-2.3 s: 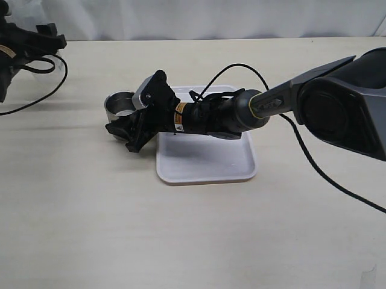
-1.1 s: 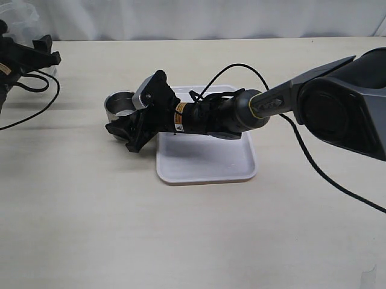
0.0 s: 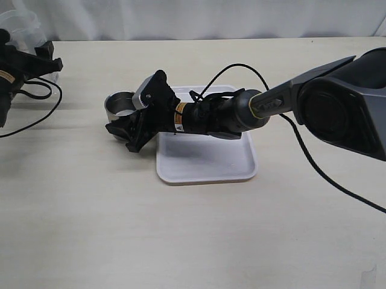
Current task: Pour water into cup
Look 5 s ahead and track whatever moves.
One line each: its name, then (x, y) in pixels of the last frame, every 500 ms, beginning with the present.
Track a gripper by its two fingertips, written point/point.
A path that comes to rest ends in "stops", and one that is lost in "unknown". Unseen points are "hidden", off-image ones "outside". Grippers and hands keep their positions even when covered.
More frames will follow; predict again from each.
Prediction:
robot's left gripper: (18, 41)/(51, 42) (15, 41)/(54, 42) (13, 41)/(56, 41) (12, 44)/(59, 45) (24, 48)/(71, 54) (28, 57)/(74, 63) (21, 58)/(69, 65) (6, 54)/(59, 62) outside/(35, 50) outside outside

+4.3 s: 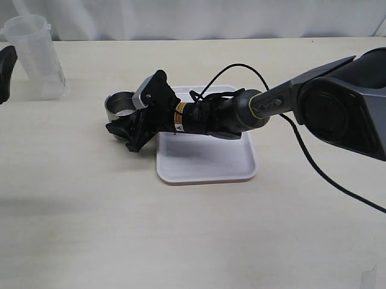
robot's left gripper: outside/(13, 47) outside outside outside outside outside outside outside outside outside outside

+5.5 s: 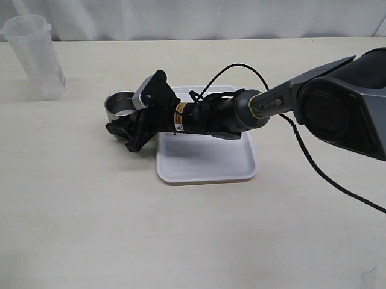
stainless steel cup: (122, 116) (122, 116) (126, 110) (140, 95) (175, 88) (205, 99) (209, 110) (210, 114) stops
robot's right gripper: (107, 127)/(124, 104) (107, 127)/(124, 104) (108, 123)/(126, 101) (125, 98)/(144, 77) (159, 93)/(177, 72) (193, 113)/(210, 92) (190, 121)/(206, 99) (189, 122)/(207, 97) (186, 116)/(210, 85) (196, 43)/(216, 23) outside

